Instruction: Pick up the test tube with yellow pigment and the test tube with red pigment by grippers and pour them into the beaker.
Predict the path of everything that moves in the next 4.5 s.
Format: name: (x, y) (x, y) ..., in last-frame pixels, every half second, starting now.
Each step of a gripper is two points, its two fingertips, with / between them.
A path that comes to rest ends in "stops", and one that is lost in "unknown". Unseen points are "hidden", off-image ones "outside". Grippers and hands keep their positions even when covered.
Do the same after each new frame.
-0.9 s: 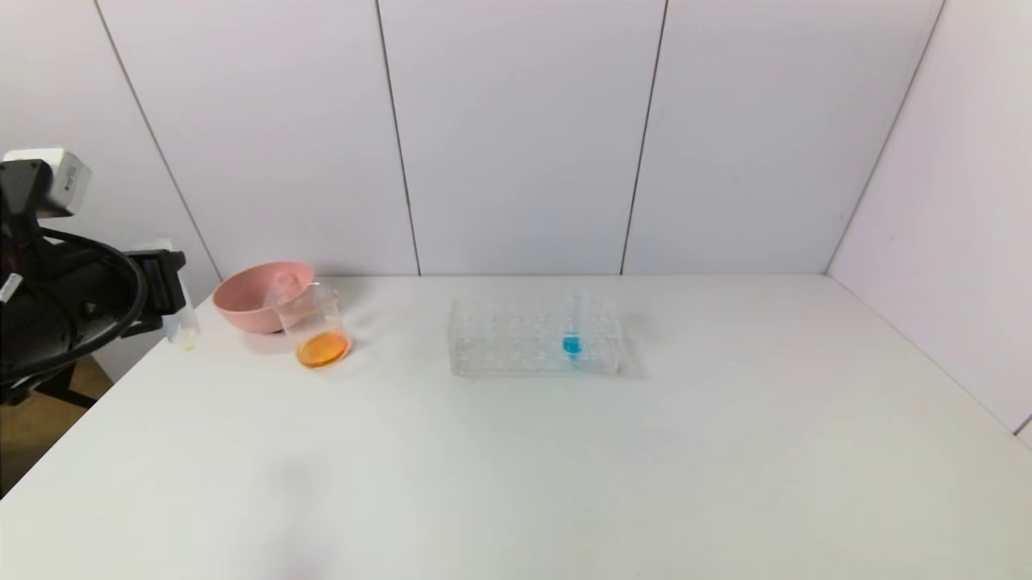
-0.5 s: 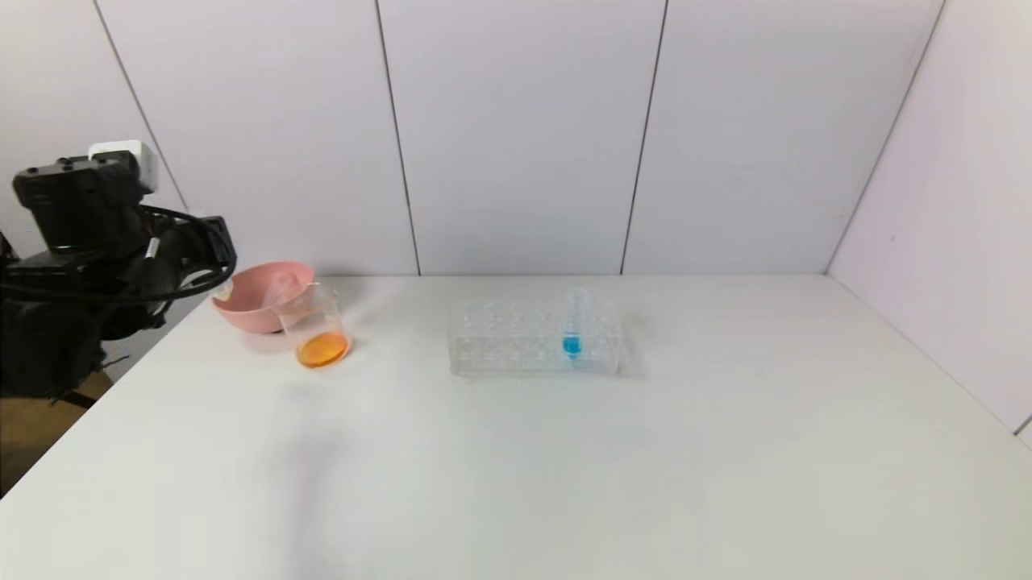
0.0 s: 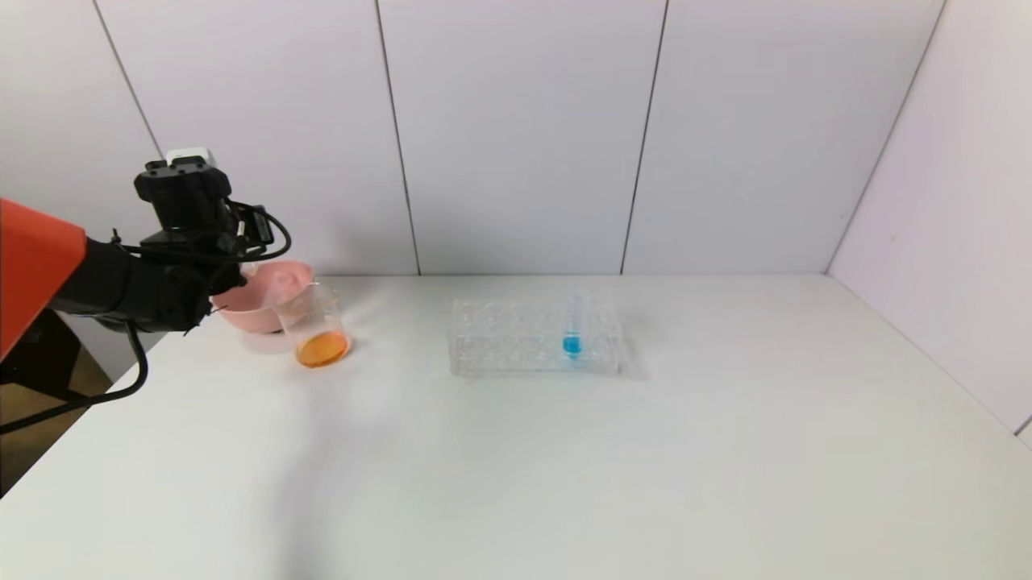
clear test tube with yellow residue: (250, 242) (260, 266) (260, 284) stops
robot's left gripper: (219, 216)/(235, 213) (226, 229)/(250, 224) (195, 230)/(262, 216) (171, 229)/(257, 218) (59, 226)/(176, 221) outside outside outside outside outside

